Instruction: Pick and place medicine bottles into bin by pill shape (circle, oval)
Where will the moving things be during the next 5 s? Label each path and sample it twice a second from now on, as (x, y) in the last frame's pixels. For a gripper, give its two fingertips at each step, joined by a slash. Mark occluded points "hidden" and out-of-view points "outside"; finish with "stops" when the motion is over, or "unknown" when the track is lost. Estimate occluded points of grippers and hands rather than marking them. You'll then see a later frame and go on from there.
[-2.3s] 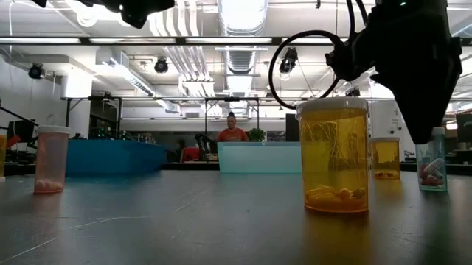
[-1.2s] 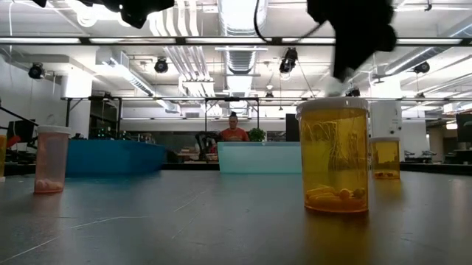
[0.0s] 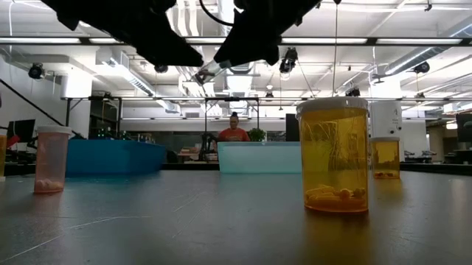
clear teal pill bottle: (211, 70) (211, 70) (211, 70) (210, 70) (174, 91) hidden hidden hidden hidden hidden hidden
left gripper: (203, 64)/(201, 57) (213, 74)/(211, 69) (216, 82)/(218, 75) (214, 83)/(216, 77) (175, 100)/(177, 96) (150, 122)/(154, 119) (131, 144)/(136, 142) (124, 159)/(130, 156) (132, 161)/(140, 158) (129, 155)/(146, 153) (140, 126)/(153, 123)
right gripper: (215, 59)/(221, 63) (215, 59)/(221, 64) (214, 58)/(221, 65) (214, 54)/(224, 64) (244, 54)/(253, 63) (263, 57)/(270, 65) (278, 60)/(283, 68) (287, 63)/(291, 69) stops

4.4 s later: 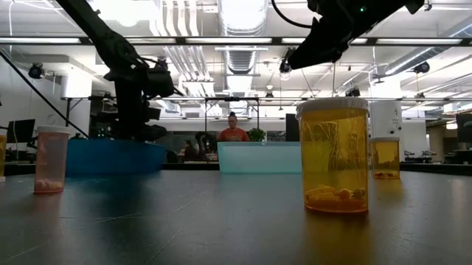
amber pill bottle with white cap: (385, 158) (385, 158) (385, 158) (385, 158) (385, 158) (385, 158) (385, 158) (385, 158) (385, 158) (384, 158) (355, 134)
left gripper: (127, 161)/(145, 159) (138, 132)/(152, 129) (149, 103)/(159, 99) (161, 72)/(166, 65) (161, 50)/(159, 46) (161, 52)/(159, 48) (161, 52)/(159, 48) (161, 51)/(159, 47) (162, 48)/(160, 43) stops
right gripper: (287, 63)/(291, 69) (287, 62)/(292, 69) (287, 62)/(292, 69) (290, 66)/(297, 76) (307, 81)/(318, 95) (353, 99)/(369, 103) (371, 107)/(391, 113) (374, 129)/(396, 135) (374, 144)/(395, 148) (373, 151)/(392, 155) (345, 126)/(362, 131)

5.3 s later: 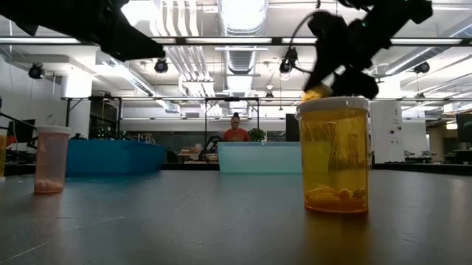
amber pill bottle with white cap: (313, 100) (259, 78) (221, 74) (208, 74) (207, 74) (207, 70) (201, 41) (196, 23) stops
left gripper: (165, 55)/(163, 48) (171, 62)/(169, 54) (176, 68)/(175, 58) (189, 87)/(189, 75) (202, 92)/(205, 81) (208, 90)/(212, 80) (209, 64)/(209, 52) (209, 47)/(206, 32) stops
right gripper: (304, 91)/(324, 96) (252, 66)/(268, 77) (214, 62)/(228, 73) (201, 62)/(214, 72) (200, 60)/(214, 71) (201, 54)/(217, 67) (216, 23)/(225, 42) (211, 8)/(218, 29) (186, 14)/(199, 32) stops

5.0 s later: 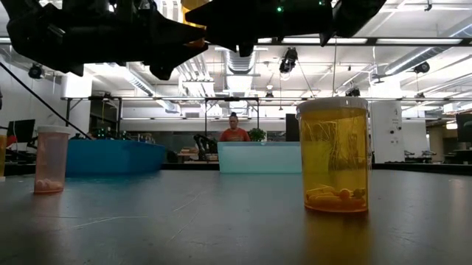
amber pill bottle with white cap: (195, 24) (195, 24) (195, 24) (209, 32) (228, 55) (232, 62) (232, 62) (232, 62) (232, 64) (206, 79) (130, 91)
left gripper: (208, 47)/(205, 32) (208, 47)/(205, 32) (208, 47)/(205, 32) (206, 56)/(203, 39) (215, 57)/(213, 39) (221, 54)/(225, 36) (223, 57)/(230, 40) (225, 57)/(233, 43) (225, 58)/(233, 45) (206, 71)/(211, 65) (137, 85)/(141, 82)
right gripper: (185, 15)/(198, 33) (185, 18)/(194, 35) (187, 20)/(191, 31) (204, 31)/(209, 38) (224, 55)/(230, 63) (229, 61)/(235, 70) (229, 61)/(235, 70) (229, 61)/(235, 70) (226, 57)/(235, 69) (235, 57)/(241, 68) (242, 52)/(246, 63)

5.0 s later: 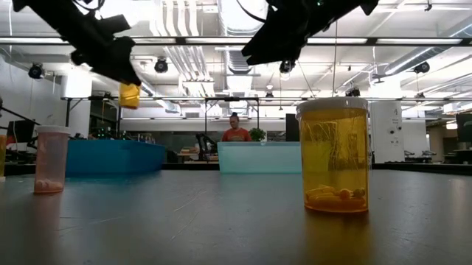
amber pill bottle with white cap: (130, 91) (114, 109) (108, 127) (104, 138) hidden hidden hidden hidden hidden hidden hidden
left gripper: (137, 85)/(141, 82) (118, 102)/(128, 103) (104, 121)/(121, 125) (95, 140)/(118, 142) (94, 148)/(118, 150) (94, 154)/(118, 155) (99, 144)/(120, 145) (113, 121)/(126, 120) (117, 116)/(121, 116) (112, 143)/(117, 141) (112, 138)/(117, 136)
right gripper: (242, 52)/(246, 63) (240, 57)/(246, 68) (241, 60)/(247, 71) (241, 62)/(247, 72) (242, 63)/(248, 73) (242, 63)/(249, 74) (242, 63)/(249, 74) (242, 63)/(249, 74) (242, 63)/(249, 74) (242, 71)/(249, 81) (241, 80)/(249, 90)

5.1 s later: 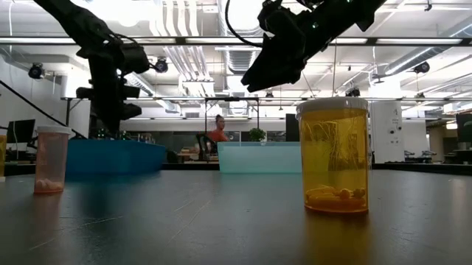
left gripper: (113, 135)/(117, 134) (113, 147)/(118, 145) (134, 102)/(138, 101) (151, 83)/(153, 80) (166, 65)/(166, 61) (166, 62)/(166, 58) (167, 61)/(166, 57) (167, 61)/(166, 57) (166, 60)/(165, 55) (163, 55)/(162, 50) (163, 55)/(162, 51)

